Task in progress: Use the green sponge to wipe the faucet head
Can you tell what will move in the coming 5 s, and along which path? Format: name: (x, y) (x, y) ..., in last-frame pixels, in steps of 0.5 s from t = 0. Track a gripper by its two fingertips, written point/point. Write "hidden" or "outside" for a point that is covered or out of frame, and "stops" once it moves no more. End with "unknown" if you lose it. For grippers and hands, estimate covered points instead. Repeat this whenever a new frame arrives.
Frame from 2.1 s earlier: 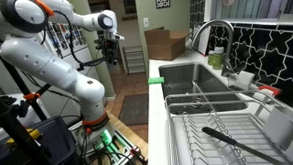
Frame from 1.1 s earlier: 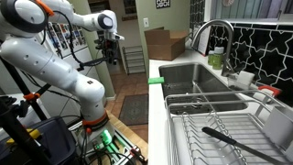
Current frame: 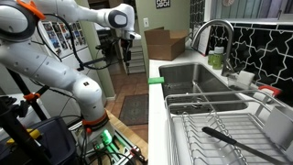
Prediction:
gripper: (128, 66)/(125, 62) (142, 67)/(137, 64) (152, 71)/(143, 70) (155, 75)/(144, 74) (157, 74)/(146, 73) (159, 76)/(148, 76) (160, 78)/(149, 78) (161, 79)/(150, 80) (161, 80)/(150, 80) stops

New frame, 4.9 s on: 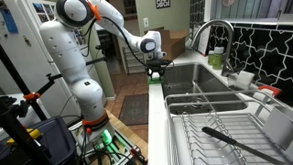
green sponge: (156, 81) (156, 81) (156, 80) (156, 80) (158, 76) (160, 72) (163, 66) (163, 63) (166, 58) (172, 46) (181, 36)
gripper: (160, 80)/(152, 80) (160, 80)/(153, 81) (158, 80)/(155, 80) (157, 80)/(155, 80) (157, 80)/(156, 80) (160, 75)/(159, 75) (163, 64)/(162, 64) (164, 62)/(163, 62) (165, 60)/(164, 60) (172, 45)/(171, 45) (179, 35)/(178, 35)

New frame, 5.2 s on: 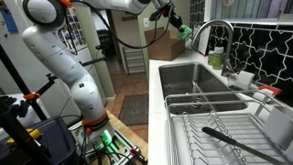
green sponge: (185, 33) (187, 30) (188, 28) (190, 26) (195, 24) (201, 21) (198, 26) (196, 32) (195, 35) (194, 37) (194, 37)
gripper: (183, 32)/(183, 32) (187, 28)/(187, 28) (187, 28)/(187, 28) (190, 24)/(189, 24) (196, 23)/(195, 23) (201, 20)/(200, 20) (198, 25)/(197, 25) (196, 32)/(195, 32) (197, 34)/(196, 34) (192, 37)/(192, 37) (194, 38)/(193, 38)

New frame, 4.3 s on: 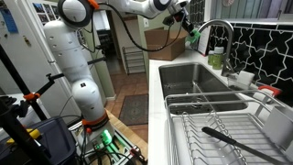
green sponge: (194, 37) (194, 37) (194, 37) (196, 33) (204, 22) (200, 28) (196, 35) (194, 40) (194, 43) (194, 43) (189, 44)
gripper: (193, 36)/(193, 35) (194, 38)/(193, 38) (193, 37)/(192, 37) (196, 33)/(196, 33) (203, 21)/(203, 21) (200, 27)/(199, 27) (196, 34)/(196, 34) (194, 39)/(194, 39) (194, 42)/(194, 42) stops

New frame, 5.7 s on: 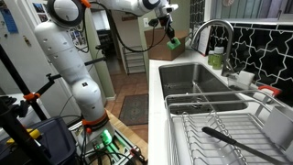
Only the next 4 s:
green sponge: (174, 44) (172, 46) (163, 59) (158, 71) (156, 76) (155, 79) stops
gripper: (174, 43)/(174, 43) (173, 44)/(172, 44) (163, 60)/(163, 59) (158, 71)/(158, 70) (157, 74)/(156, 74) (156, 77)/(155, 76) (156, 78)/(154, 76) (158, 74)/(155, 71) (161, 50)/(159, 48)

